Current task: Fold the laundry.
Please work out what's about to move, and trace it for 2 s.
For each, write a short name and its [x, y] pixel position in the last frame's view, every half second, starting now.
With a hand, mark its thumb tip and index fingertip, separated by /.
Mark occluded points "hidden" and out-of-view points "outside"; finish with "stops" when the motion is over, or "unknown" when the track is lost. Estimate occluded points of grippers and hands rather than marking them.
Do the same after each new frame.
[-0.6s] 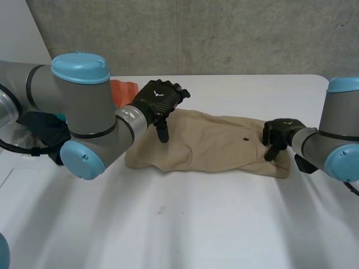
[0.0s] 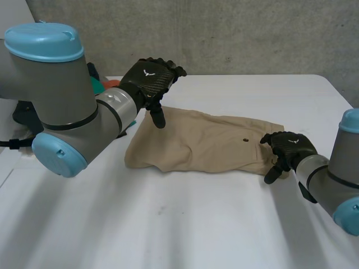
khaki shorts: [205, 142] [211, 144] [230, 152] [210, 154] [210, 154]
left black-gloved robot hand: [160, 127]/[186, 74] [157, 129]/[181, 77] [146, 121]/[166, 68] [130, 108]/[144, 54] [160, 154]/[180, 111]
right black-gloved robot hand: [267, 182]/[261, 142] [280, 161]/[274, 141] [290, 129]/[275, 98] [217, 129]/[192, 79] [235, 156]/[220, 113]

